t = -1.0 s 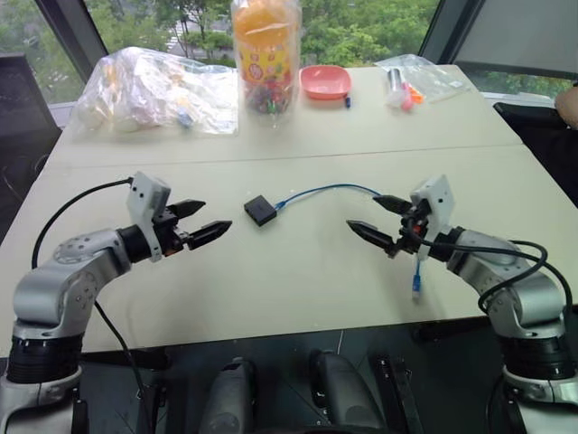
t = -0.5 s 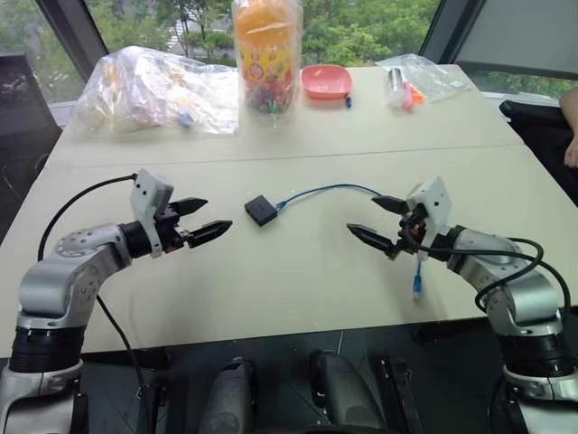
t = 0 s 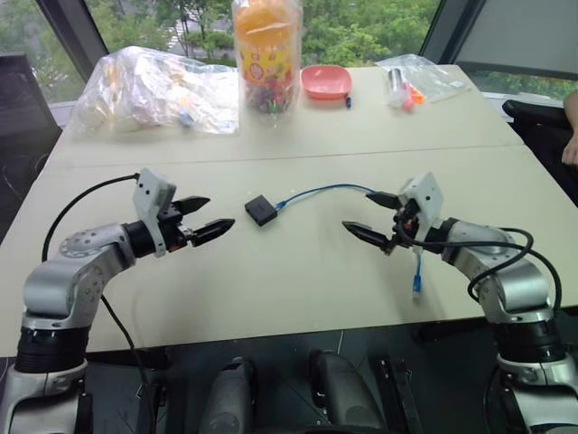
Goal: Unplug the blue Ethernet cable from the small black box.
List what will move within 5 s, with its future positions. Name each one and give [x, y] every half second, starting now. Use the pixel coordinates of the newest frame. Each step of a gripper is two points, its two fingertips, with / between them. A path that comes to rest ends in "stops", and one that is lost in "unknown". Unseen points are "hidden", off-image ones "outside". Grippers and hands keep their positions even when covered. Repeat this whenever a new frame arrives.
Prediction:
small black box: [260, 211] [260, 211] [253, 211] [249, 202] [260, 176] [269, 164] [268, 152] [271, 143] [275, 145] [275, 146] [266, 148]
blue Ethernet cable: [367, 215] [367, 215] [361, 215] [361, 219] [367, 208] [373, 205] [374, 198] [380, 185] [384, 186] [392, 180] [401, 184]
left gripper: [210, 199]/[236, 220] [204, 206]/[222, 233] [191, 217]/[218, 241] [172, 208]/[202, 227] [209, 178]/[227, 192] [253, 158]/[260, 169] [274, 141]/[273, 150] [275, 130]/[275, 138] [281, 132]/[280, 140] [282, 134]/[280, 142] [272, 136]/[271, 144]
right gripper: [365, 195]/[341, 222] [299, 175]/[289, 210] [277, 203]/[275, 215] [274, 205]/[274, 210] [284, 180]/[283, 185] [294, 168]/[293, 173] [325, 150]/[306, 177] [292, 149]/[292, 156] [296, 139]/[296, 148] [294, 141]/[295, 149] [307, 139]/[308, 147]

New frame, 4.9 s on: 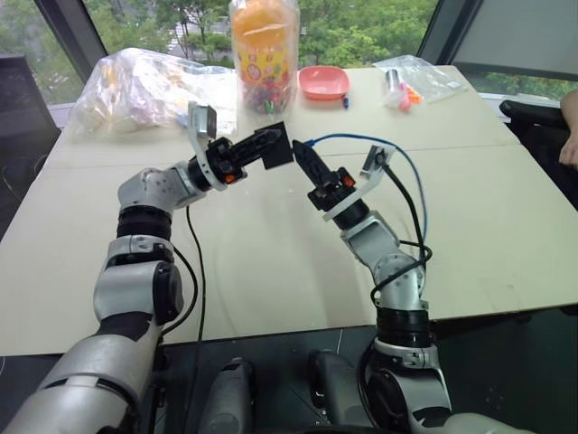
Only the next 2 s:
small black box: [274, 146] [236, 156] [277, 156] [287, 166] [287, 190]
blue Ethernet cable: [391, 180] [443, 199] [434, 178] [416, 203] [412, 203]
left gripper: [280, 133]/[279, 141] [241, 147]/[241, 155] [283, 146]/[286, 156] [291, 159]/[295, 168] [275, 171]/[301, 189]
right gripper: [293, 140]/[294, 148] [363, 133]/[362, 140] [340, 148]/[338, 152] [350, 164]/[329, 175] [356, 182]/[325, 190]

